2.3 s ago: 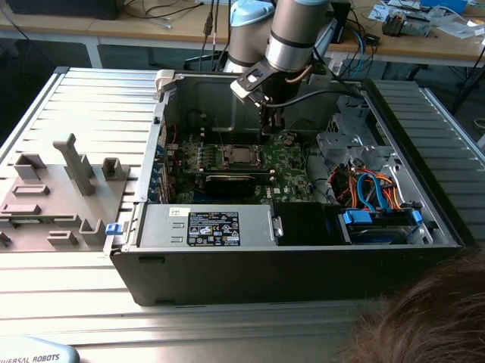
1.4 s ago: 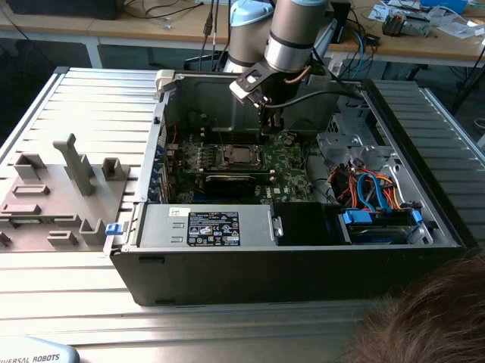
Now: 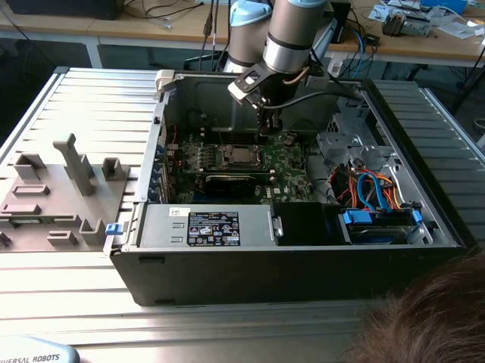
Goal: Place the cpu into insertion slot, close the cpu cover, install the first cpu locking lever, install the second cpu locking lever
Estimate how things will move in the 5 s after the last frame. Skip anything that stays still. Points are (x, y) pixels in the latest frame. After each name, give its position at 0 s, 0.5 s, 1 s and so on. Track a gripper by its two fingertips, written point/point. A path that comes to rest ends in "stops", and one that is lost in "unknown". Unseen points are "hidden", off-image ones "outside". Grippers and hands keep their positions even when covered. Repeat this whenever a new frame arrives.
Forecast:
metal CPU socket cover: (258, 147) (258, 147) (258, 147) (257, 147) (257, 147) (255, 147) (254, 147) (253, 147) (250, 149) (247, 151) (244, 153)
gripper: (261, 142)/(261, 141) (261, 142)/(261, 142) (261, 142)/(261, 142) (261, 143)/(261, 143) (261, 143)/(261, 143) (261, 144)/(261, 143) (260, 145)/(260, 145) (256, 146)/(256, 146) (253, 148)/(253, 148) (248, 150)/(248, 150) (243, 151)/(243, 151)

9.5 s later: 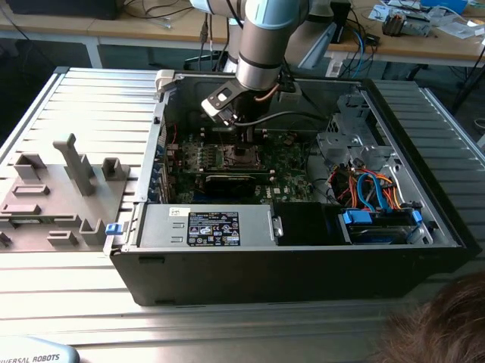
gripper: (240, 154)/(240, 154) (240, 154)/(240, 154) (240, 154)/(240, 154) (240, 154)/(240, 154) (240, 154)/(240, 154) (240, 154)/(240, 154) (240, 154)/(240, 154) (241, 151)/(241, 151) (244, 147)/(244, 147) (247, 142)/(247, 142) (248, 141)/(248, 141)

